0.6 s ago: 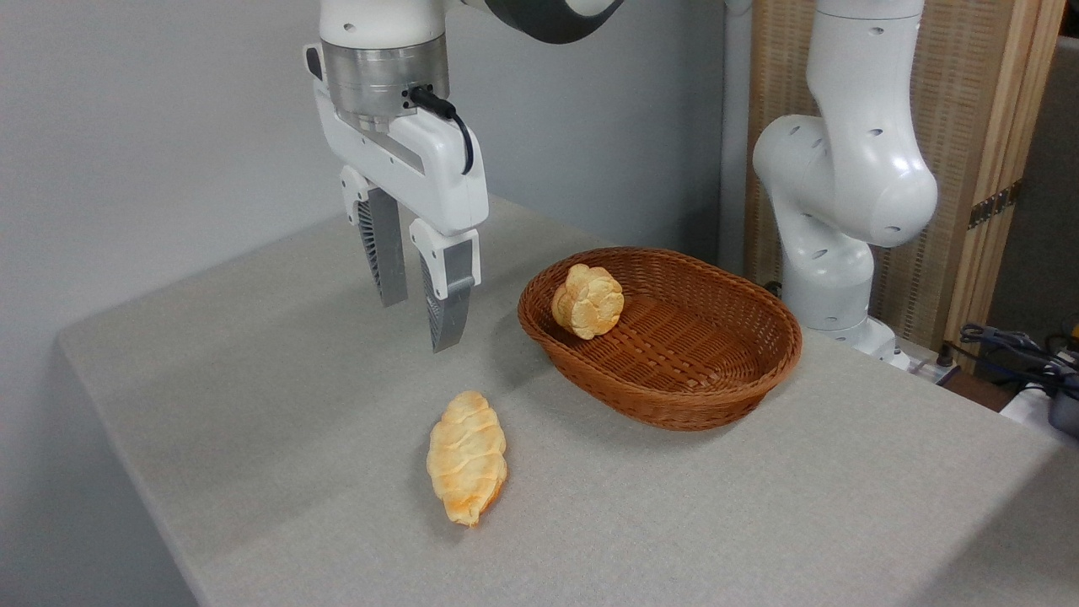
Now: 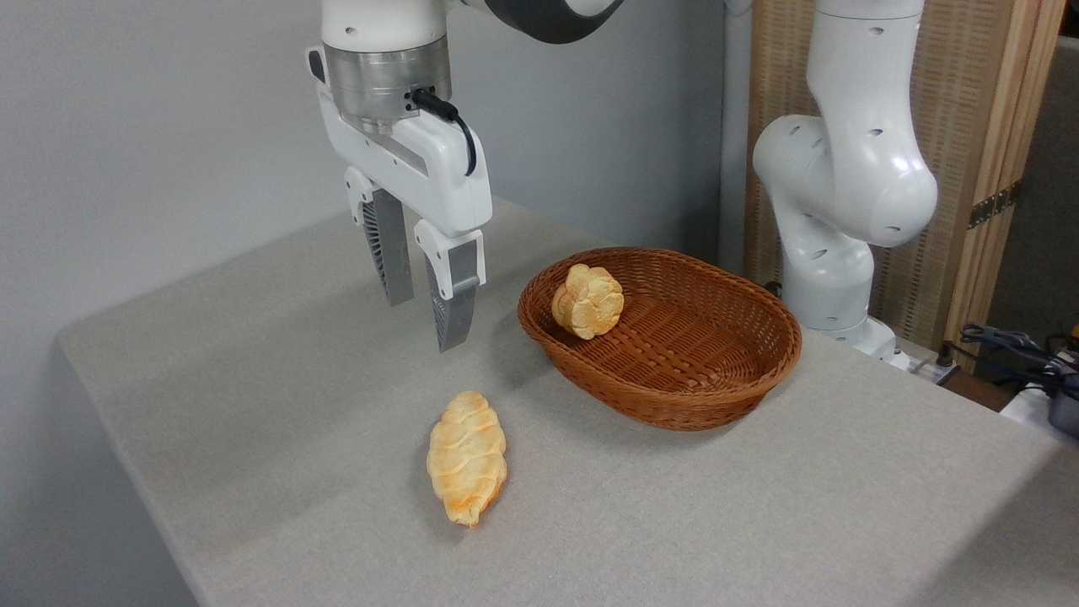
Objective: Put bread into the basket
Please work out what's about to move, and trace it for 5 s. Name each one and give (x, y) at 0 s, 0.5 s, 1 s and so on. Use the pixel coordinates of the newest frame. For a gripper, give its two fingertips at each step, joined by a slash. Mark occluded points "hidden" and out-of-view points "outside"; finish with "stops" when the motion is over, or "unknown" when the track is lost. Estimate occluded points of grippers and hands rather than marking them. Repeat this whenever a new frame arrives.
long golden bread: (467, 457) (467, 457) (467, 457) (466, 457) (464, 458) (461, 458) (491, 425) (542, 370) (593, 314) (617, 304) (624, 325)
robot gripper: (400, 302)/(450, 347) (417, 349)/(468, 391) (434, 396)/(486, 434) (449, 434)/(499, 469) (449, 439)/(489, 468) (450, 443)/(479, 467) (482, 415)/(505, 436) (535, 365)/(555, 384) (588, 315)/(604, 333) (587, 291)/(603, 312) (551, 284)/(567, 312)

